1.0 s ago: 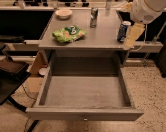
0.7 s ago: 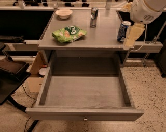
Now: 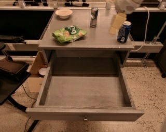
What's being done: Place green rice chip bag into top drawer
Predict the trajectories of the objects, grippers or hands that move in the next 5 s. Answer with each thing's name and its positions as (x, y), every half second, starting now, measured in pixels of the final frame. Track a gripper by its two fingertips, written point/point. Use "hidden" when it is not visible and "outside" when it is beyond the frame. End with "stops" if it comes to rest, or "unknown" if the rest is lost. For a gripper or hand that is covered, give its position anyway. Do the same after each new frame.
robot gripper: (112, 36)/(103, 1) (96, 29)/(89, 0) (82, 28)/(71, 0) (77, 36)/(61, 12) (76, 39)/(62, 22) (74, 36)/(64, 24) (71, 34)/(66, 27) (71, 34)/(65, 27) (75, 41)/(58, 21) (74, 42)/(59, 23) (72, 40)/(62, 27)

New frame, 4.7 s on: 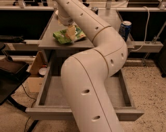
green rice chip bag: (70, 35) (69, 33) (70, 30) (72, 25) (76, 16) (82, 16) (92, 37) (101, 58) (103, 68) (102, 70) (102, 70)
robot gripper: (73, 42)/(60, 25) (71, 39)/(63, 29) (71, 34)/(65, 27) (71, 28)/(67, 22) (74, 18)/(72, 12) (81, 18)/(78, 11) (90, 39)/(88, 31) (100, 60)/(97, 52) (102, 70)/(99, 61) (102, 72)/(98, 64) (102, 72)/(98, 64)

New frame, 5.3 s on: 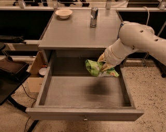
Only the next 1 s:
green rice chip bag: (102, 69) (98, 80) (97, 82)
robot gripper: (101, 71)/(98, 62) (105, 75)/(95, 58) (115, 77)/(95, 47)

